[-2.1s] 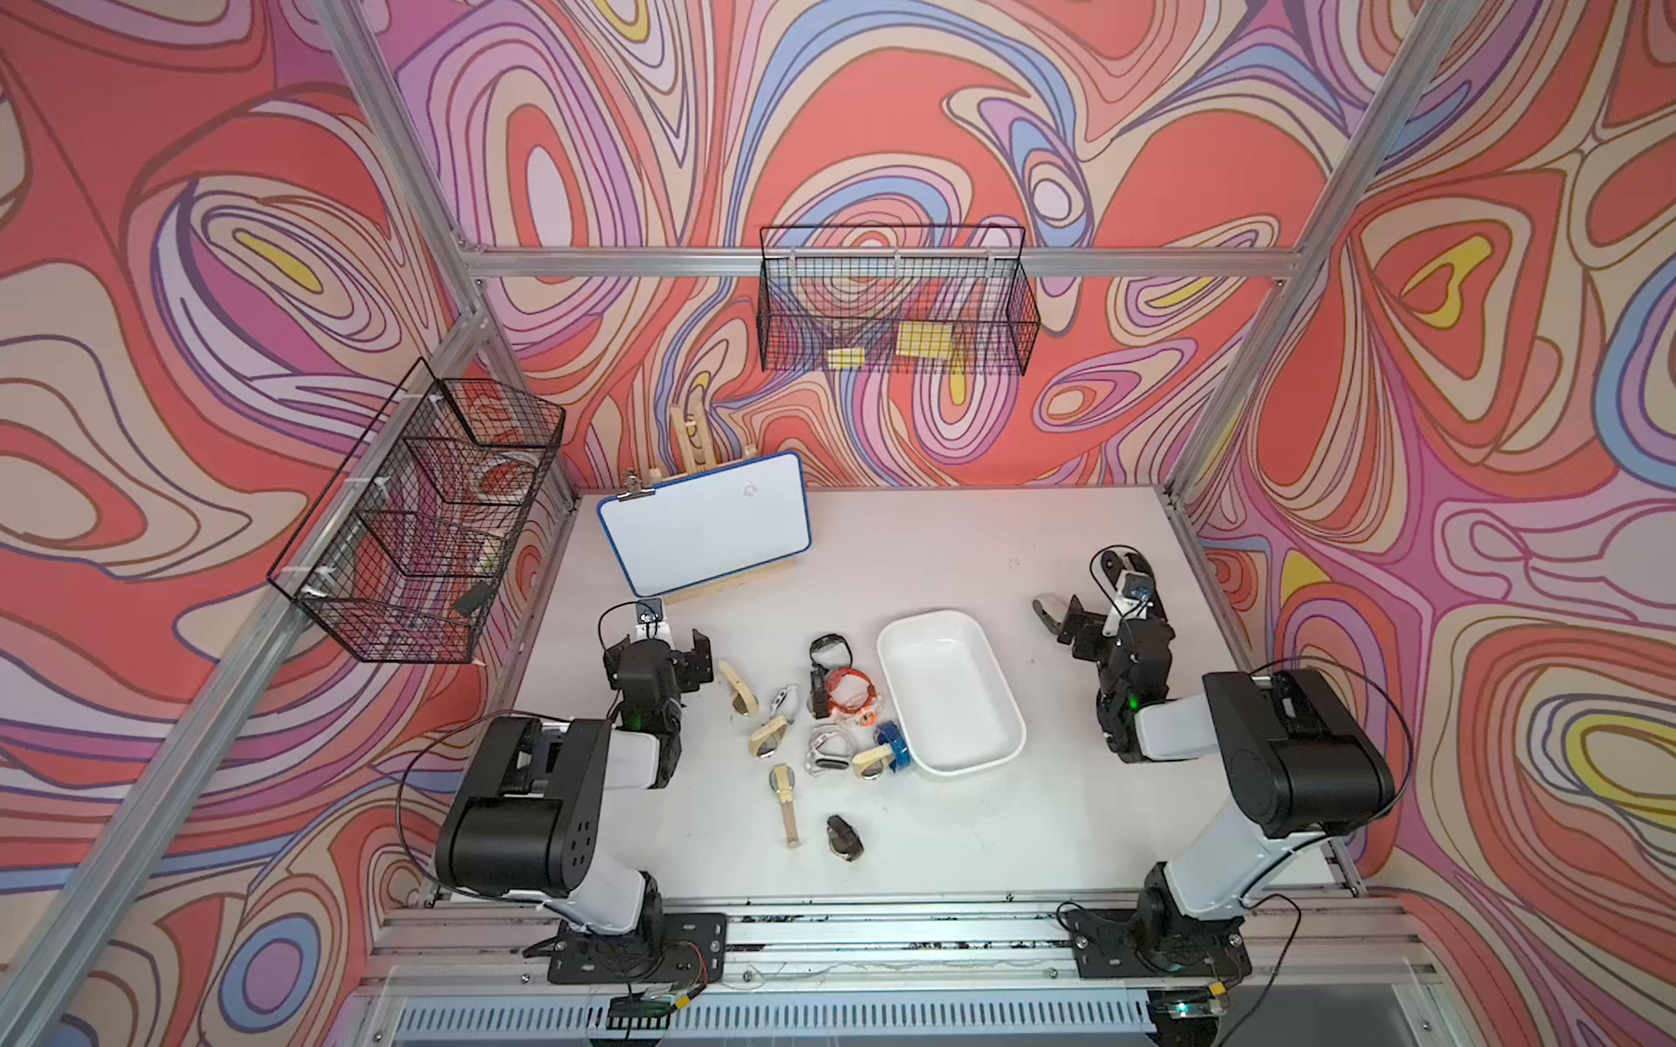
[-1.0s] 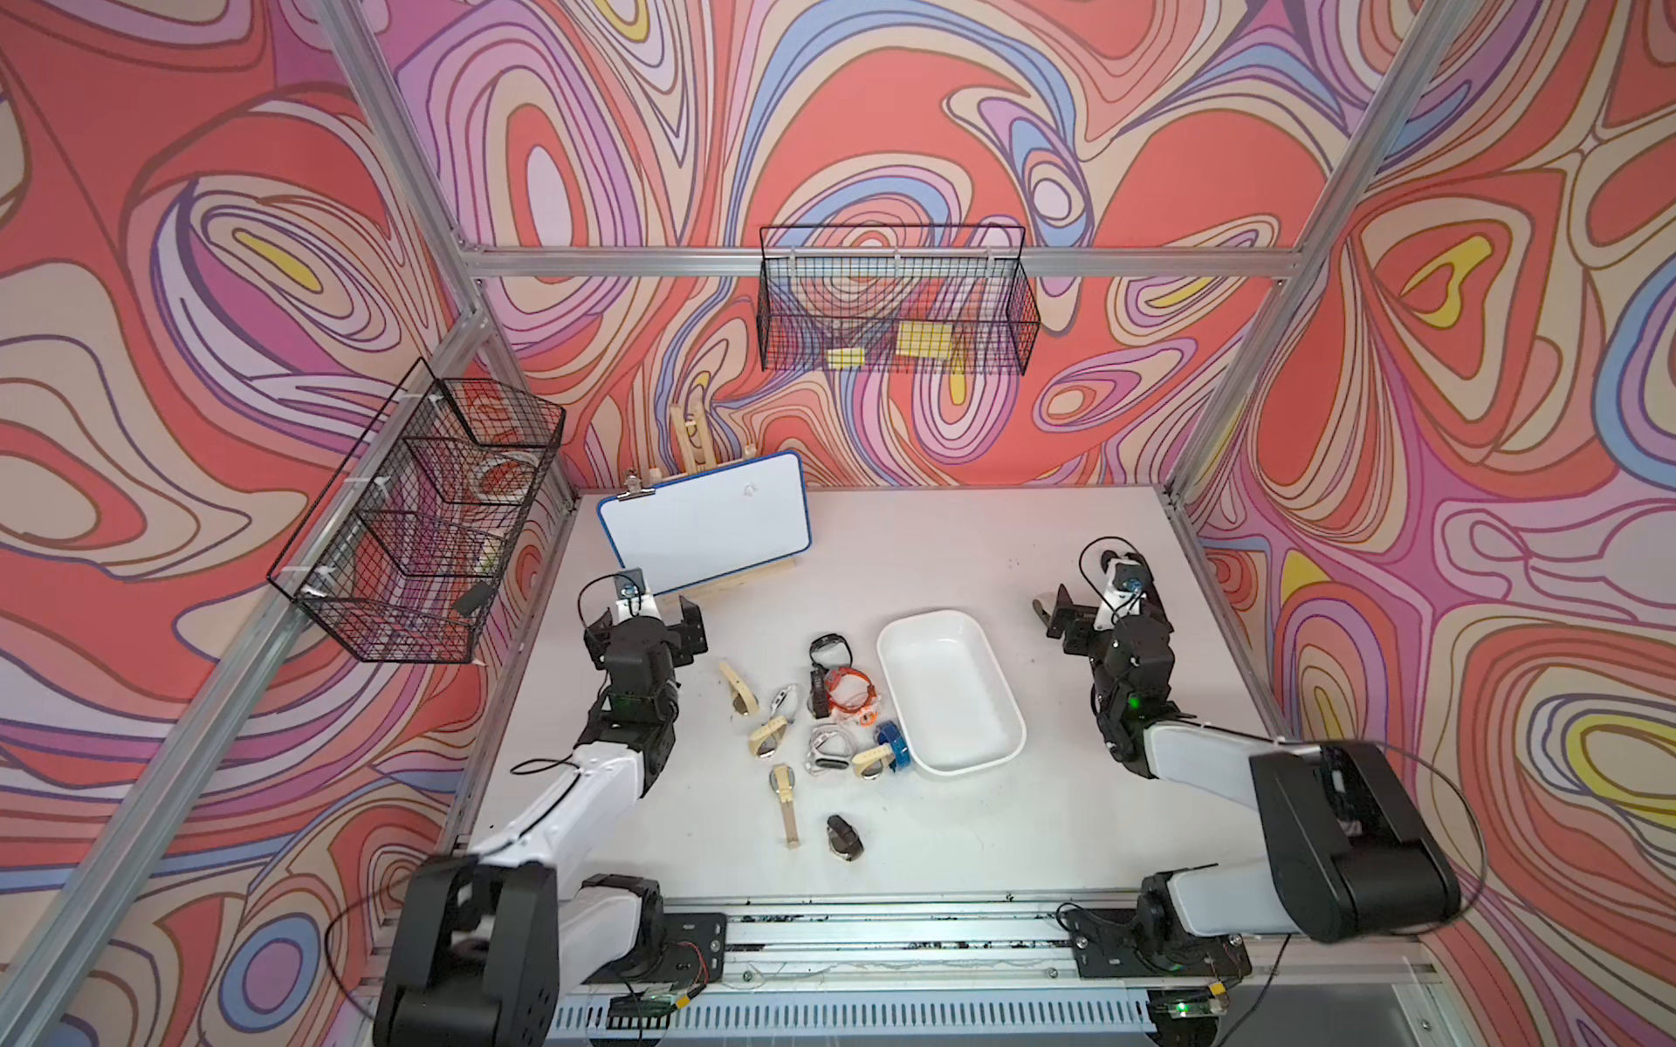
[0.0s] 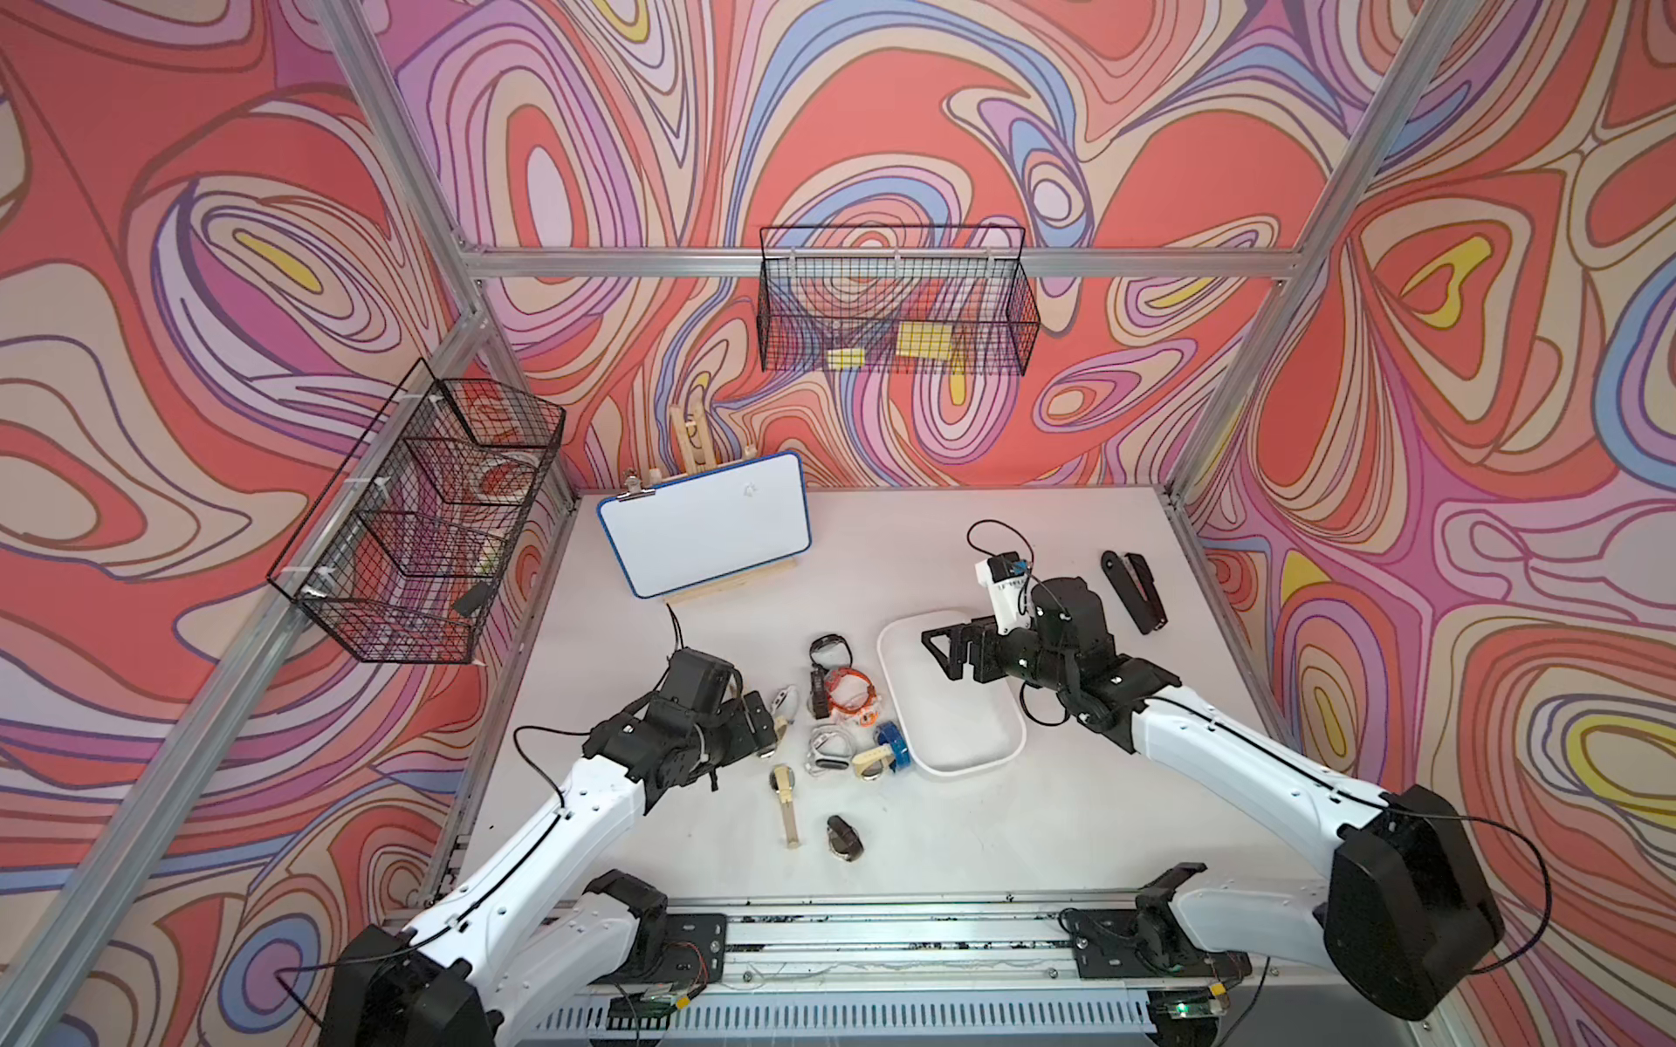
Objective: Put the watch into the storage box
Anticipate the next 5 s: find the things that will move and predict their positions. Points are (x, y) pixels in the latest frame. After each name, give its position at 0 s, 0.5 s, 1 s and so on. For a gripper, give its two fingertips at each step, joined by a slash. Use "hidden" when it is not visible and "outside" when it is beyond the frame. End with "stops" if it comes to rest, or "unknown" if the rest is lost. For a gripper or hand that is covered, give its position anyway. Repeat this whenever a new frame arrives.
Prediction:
robot's left gripper: (713, 749)/(770, 720) (726, 730)/(766, 704) (738, 707)/(768, 686) (743, 690)/(762, 677) (751, 684)/(757, 680) (788, 649)/(793, 645) (839, 633)/(842, 630) (847, 646)/(849, 643) (850, 651)/(852, 649) (853, 654)/(855, 652) (839, 661)/(863, 647)
robot's right gripper: (923, 636)/(972, 625) (925, 643)/(973, 632) (926, 650)/(975, 639) (926, 651)/(973, 640) (925, 653)/(972, 643) (908, 658)/(946, 648) (903, 661)/(926, 654) (887, 637)/(904, 640) (862, 659)/(878, 665) (855, 663)/(860, 665) (860, 650)/(864, 651)

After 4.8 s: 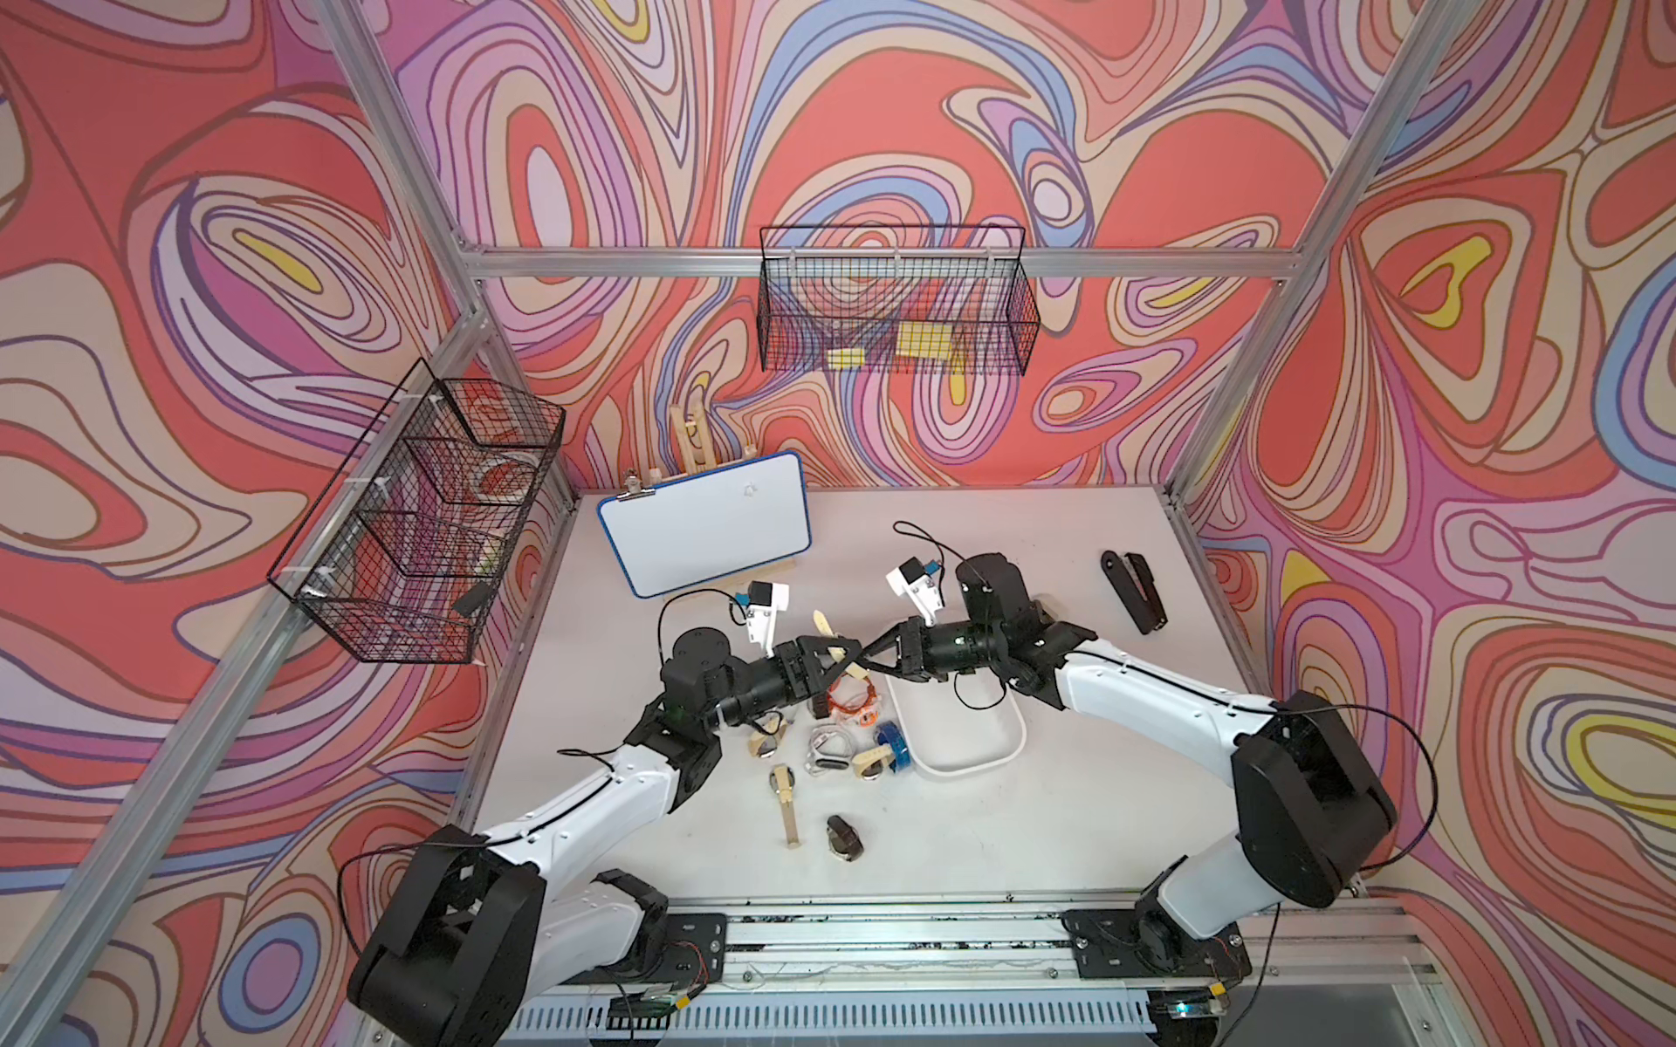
cream strap watch: (838, 647) (885, 620) (924, 655) (925, 659) (924, 660) (924, 660) (924, 660) (924, 660) (924, 660) hidden hidden
curled beige watch: (767, 736) (767, 736) (767, 736) hidden hidden hidden hidden hidden hidden (794, 701) (802, 699)
robot's left gripper: (849, 655)/(861, 648) (781, 658)/(826, 640) (720, 718)/(782, 701) (717, 736)/(781, 722) (728, 746)/(778, 739) (732, 738)/(781, 740) (744, 726)/(786, 731) (758, 728)/(776, 730) (762, 704)/(774, 705) (782, 690)/(793, 689) (787, 691)/(796, 690)
robot's right gripper: (855, 660)/(858, 661) (908, 626)/(914, 626) (949, 661)/(955, 659) (942, 657)/(965, 653) (935, 634)/(958, 632) (933, 649)/(956, 646) (934, 651)/(956, 649) (936, 654)/(957, 651) (931, 654)/(951, 652) (856, 691)/(871, 690) (815, 722)/(829, 720)

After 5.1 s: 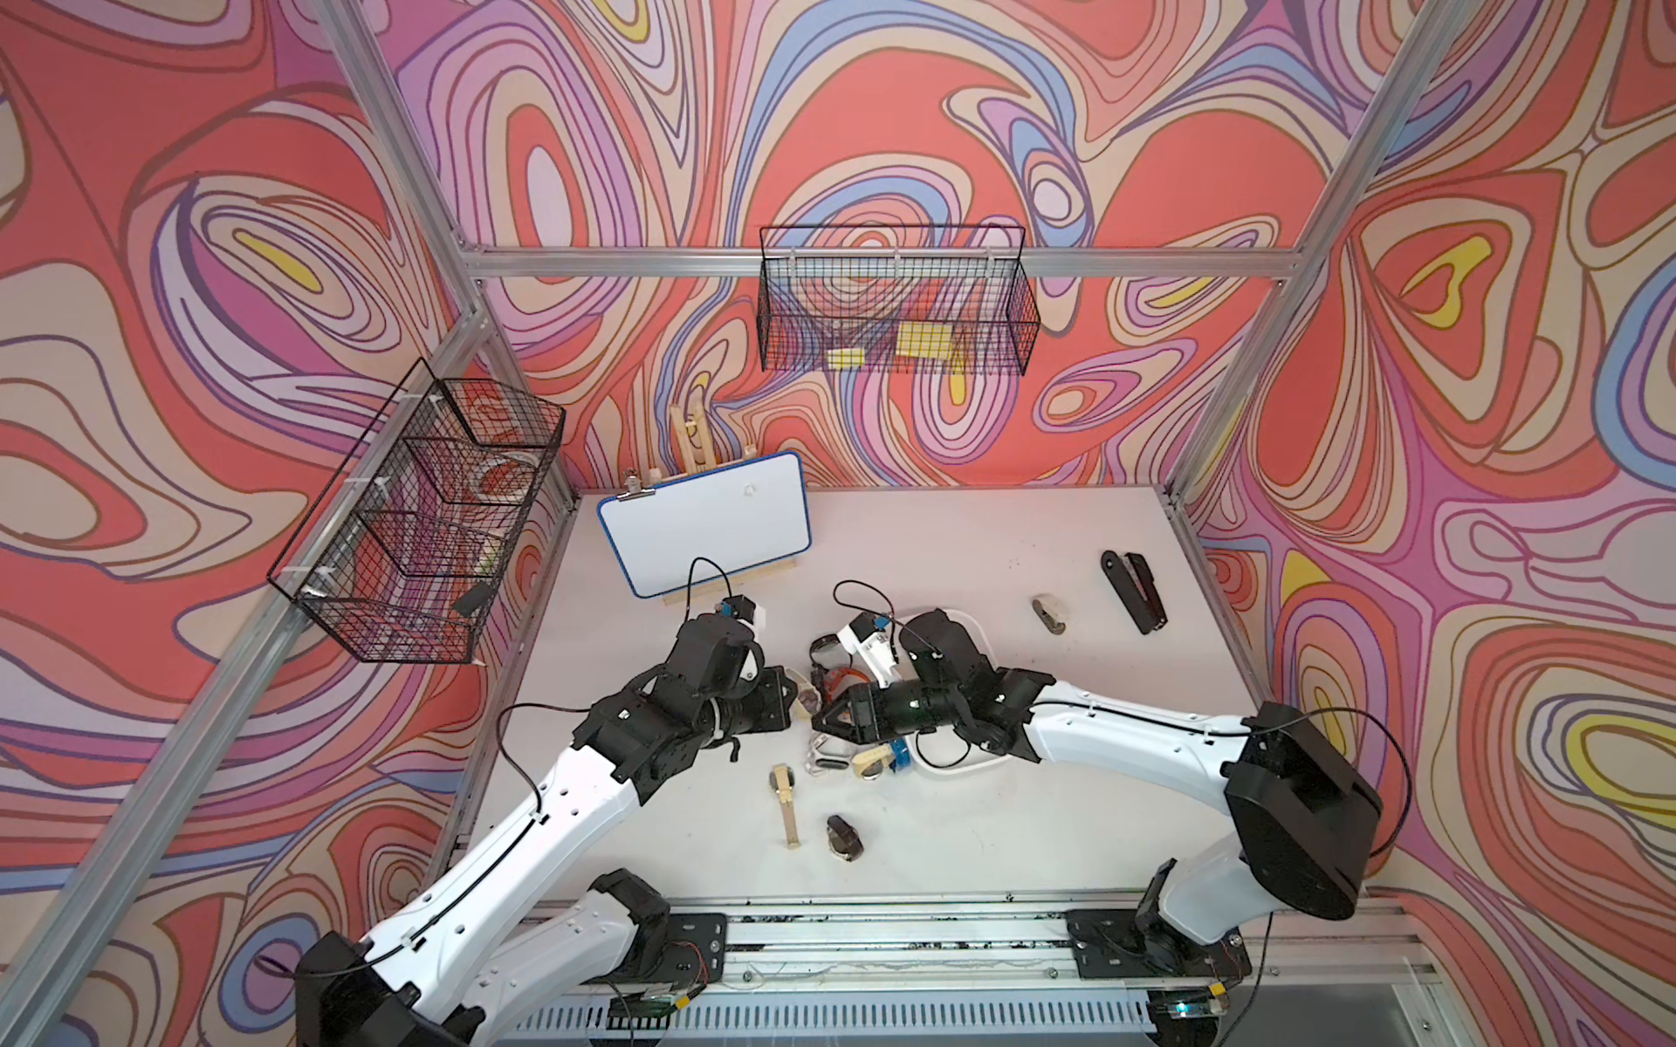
curled beige watch: (804, 699) (804, 705) (809, 702) (892, 672) (933, 682) (944, 701) stops
robot's left gripper: (788, 690)/(796, 689) (788, 696)/(796, 695) (790, 696)/(806, 694) (741, 699)/(805, 691) (707, 726)/(778, 720) (711, 741)/(781, 736) (738, 784)/(809, 788) (753, 818)/(807, 819) (762, 807)/(811, 809) (765, 788)/(806, 790) (776, 784)/(805, 787)
robot's right gripper: (813, 723)/(827, 721) (804, 709)/(818, 707) (806, 710)/(810, 709) (901, 673)/(907, 672) (965, 695)/(972, 693) (948, 697)/(987, 682) (939, 668)/(998, 649) (945, 692)/(1002, 675) stops

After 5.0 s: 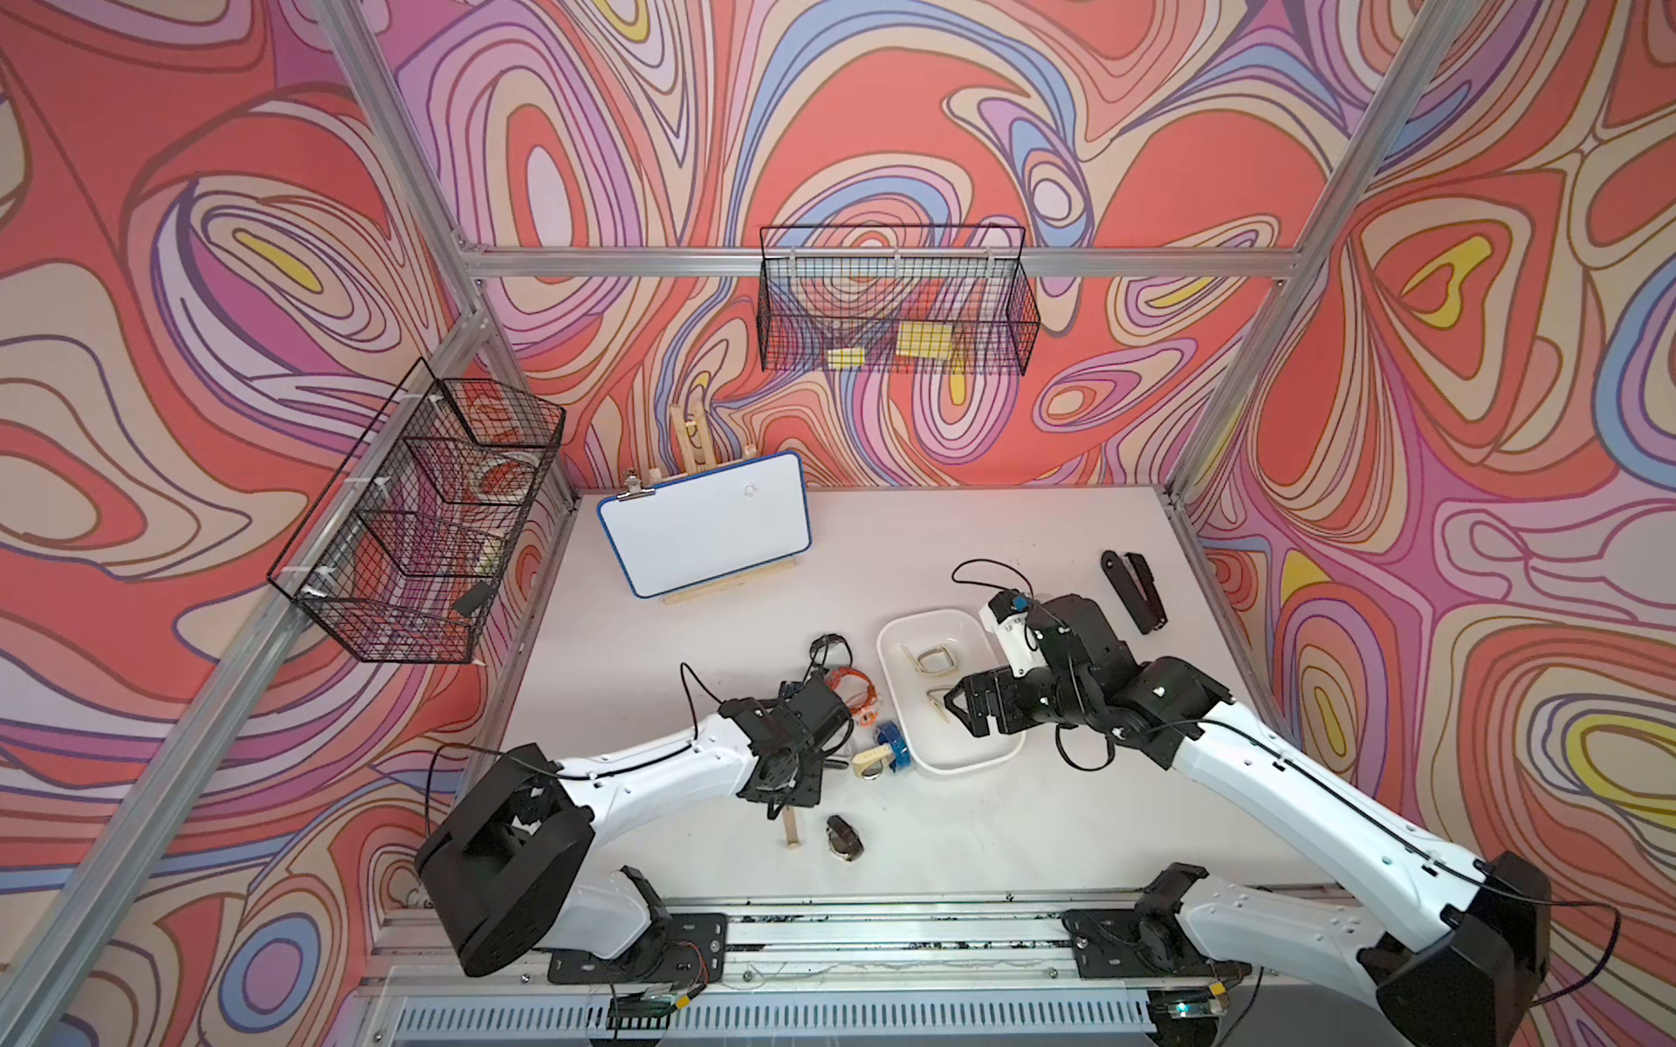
long tan watch: (786, 801) (788, 804) (812, 764) (830, 738) (833, 738) (831, 737) (830, 736) (834, 726) (875, 695) (966, 699) (977, 697)
robot's left gripper: (776, 784)/(805, 787) (787, 783)/(799, 784) (799, 746)/(809, 747) (813, 736)/(822, 737) (816, 737)/(825, 737) (816, 737)/(825, 738) (815, 736)/(824, 736) (793, 731)/(836, 731) (734, 722)/(805, 719) stops
robot's right gripper: (947, 701)/(1003, 685) (949, 700)/(1005, 685) (924, 707)/(970, 694) (865, 765)/(898, 734) (839, 762)/(870, 729) (822, 728)/(847, 700) (822, 718)/(830, 708) (820, 719)/(824, 714) (901, 671)/(908, 669) (961, 670)/(968, 669) (974, 670)/(981, 669)

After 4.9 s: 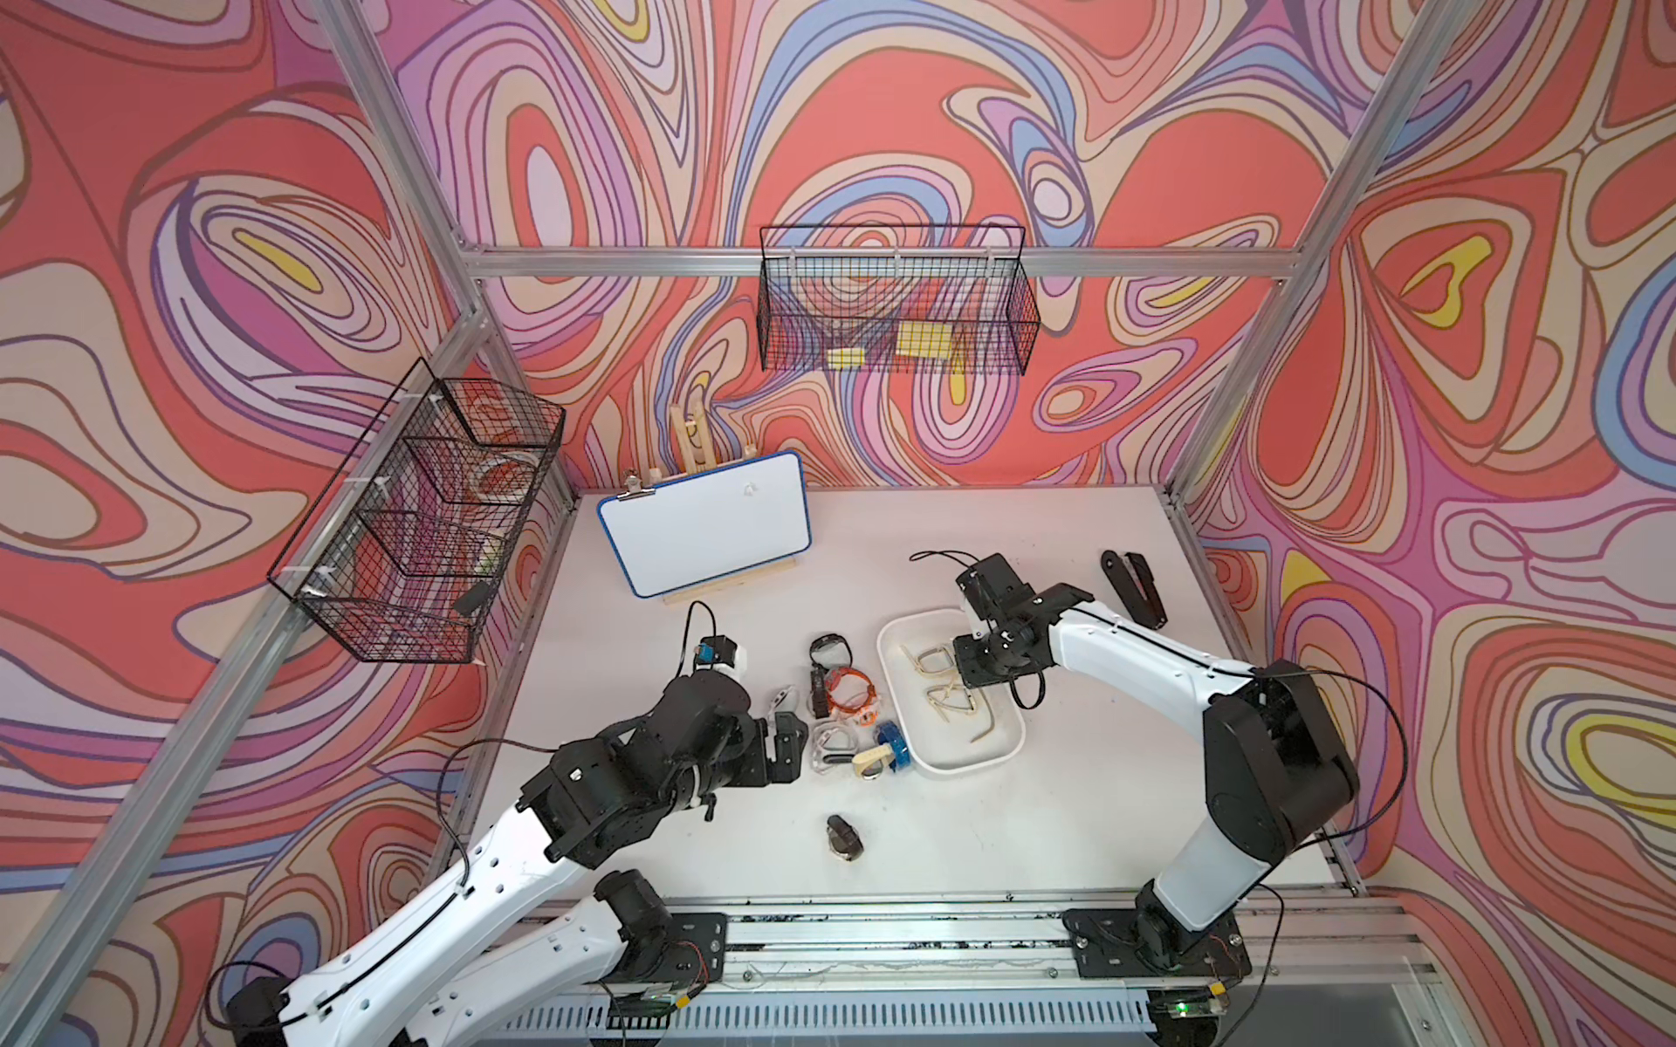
robot's left gripper: (734, 733)/(806, 731) (733, 738)/(805, 737) (734, 738)/(806, 737) (737, 742)/(808, 742) (742, 746)/(812, 747) (790, 772)/(851, 781) (804, 831)/(865, 842) (823, 828)/(881, 835) (835, 829)/(862, 833) (839, 823)/(852, 825) (840, 789)/(852, 790)
robot's right gripper: (972, 672)/(979, 670) (969, 669)/(976, 669) (959, 658)/(985, 656) (963, 656)/(990, 654) (967, 653)/(997, 651) (979, 680)/(1031, 669) (974, 705)/(1024, 692) (974, 710)/(1022, 698) (970, 715)/(1017, 704) (963, 713)/(1007, 703) (922, 772)/(955, 764)

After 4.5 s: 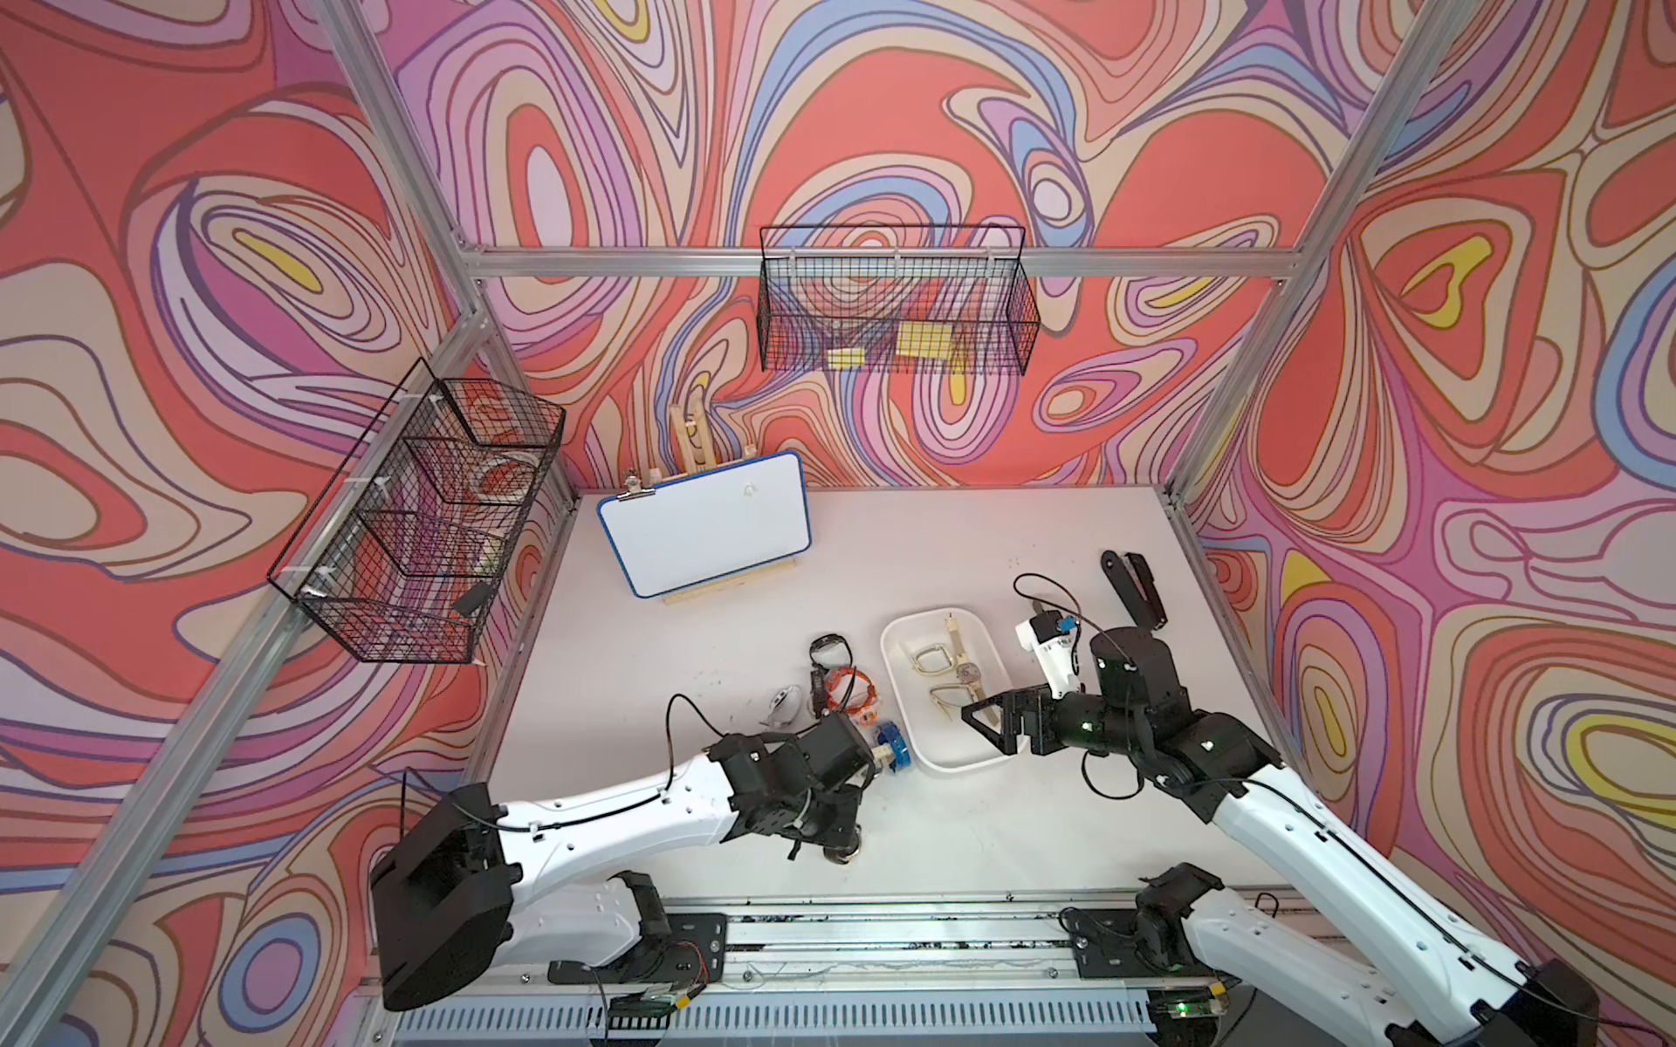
dark brown watch: (841, 840) (846, 820) (852, 799) (855, 782) (851, 780) (861, 766) (909, 695) (927, 698) (936, 719) (945, 741) (948, 741)
robot's left gripper: (839, 823)/(852, 825) (840, 789)/(852, 790) (837, 775)/(849, 776) (838, 773)/(848, 774) (835, 769)/(846, 770) (817, 766)/(855, 766) (771, 751)/(840, 748) (757, 755)/(828, 755) stops
robot's right gripper: (963, 713)/(1007, 703) (922, 772)/(955, 764) (852, 806)/(884, 796) (843, 791)/(866, 786) (834, 787)/(846, 785) (834, 780)/(839, 779) (908, 695)/(916, 695) (945, 701)/(953, 699) (960, 725)/(968, 722) (953, 735)/(977, 727) (940, 693)/(989, 677)

